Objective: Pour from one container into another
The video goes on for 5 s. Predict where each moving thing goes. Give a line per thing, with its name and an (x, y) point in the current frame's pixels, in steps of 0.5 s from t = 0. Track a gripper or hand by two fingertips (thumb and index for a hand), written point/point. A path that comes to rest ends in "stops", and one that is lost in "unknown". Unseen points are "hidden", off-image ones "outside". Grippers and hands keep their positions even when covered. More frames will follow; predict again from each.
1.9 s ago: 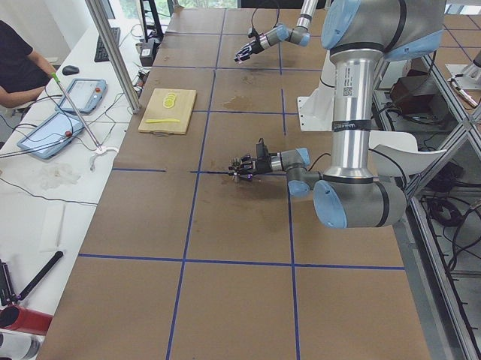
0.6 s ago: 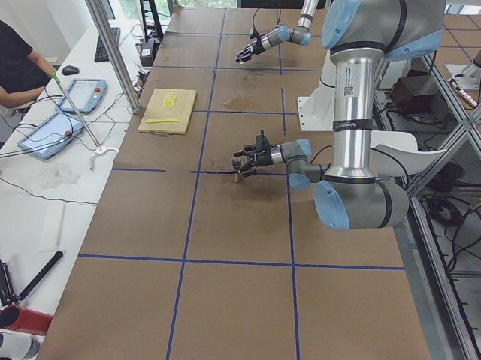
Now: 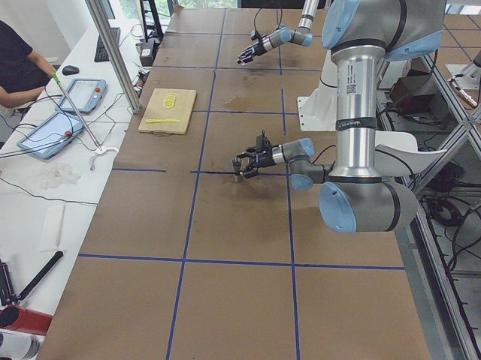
robot's left gripper: (235, 173)/(237, 158) (238, 175)/(241, 160) (241, 175)/(245, 160) (244, 172)/(248, 157) (246, 173)/(250, 159) (247, 173)/(252, 158) (249, 171)/(255, 155) (250, 166)/(257, 151) (247, 164)/(255, 149) (246, 161)/(255, 148) (243, 164)/(253, 151)
robot's right gripper: (237, 63)/(238, 59) (239, 64)/(239, 60) (239, 64)/(239, 60) (239, 65)/(240, 59) (240, 65)/(240, 57) (240, 64)/(241, 56) (243, 62)/(243, 54) (249, 64)/(249, 56) (260, 61)/(258, 53) (263, 59)/(261, 51) (267, 58)/(264, 50)

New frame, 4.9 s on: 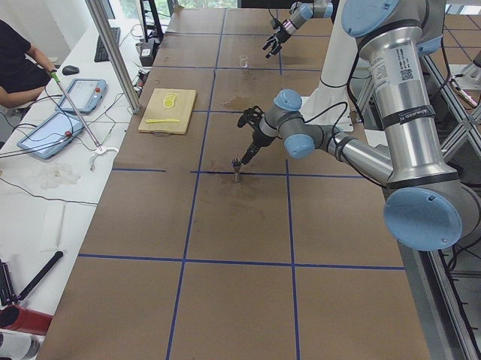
person's right-side hand: (56, 71)/(54, 76) (28, 83)/(27, 89) (1, 94)/(1, 101) outside outside outside outside (1, 95)/(2, 103) stops
robot's left gripper: (243, 163)/(254, 150) (239, 157)/(250, 144) (228, 148)/(240, 136) (217, 143)/(231, 132) (202, 156)/(218, 143) (184, 177)/(202, 161) (172, 203)/(190, 184) (182, 241)/(197, 218) (196, 258)/(209, 233) (199, 258)/(206, 231) (198, 264)/(203, 237)
robot's right gripper: (266, 58)/(263, 50) (265, 55)/(263, 47) (262, 45)/(260, 37) (259, 35)/(257, 28) (257, 23)/(253, 16) (251, 11)/(246, 4) (245, 3)/outside outside outside stops

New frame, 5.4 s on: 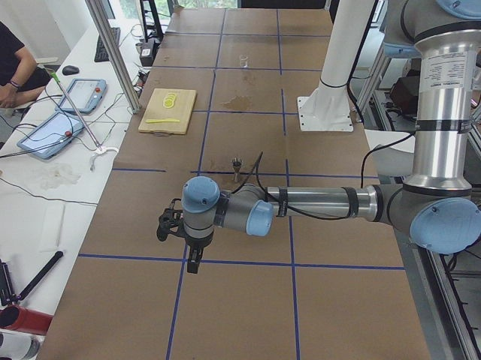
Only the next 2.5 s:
person's right-side hand: (2, 97)/(3, 105) (3, 97)/(4, 105) (10, 95)/(13, 104) (6, 93)/(7, 103) (4, 94)/(6, 104) (6, 94)/(10, 104)

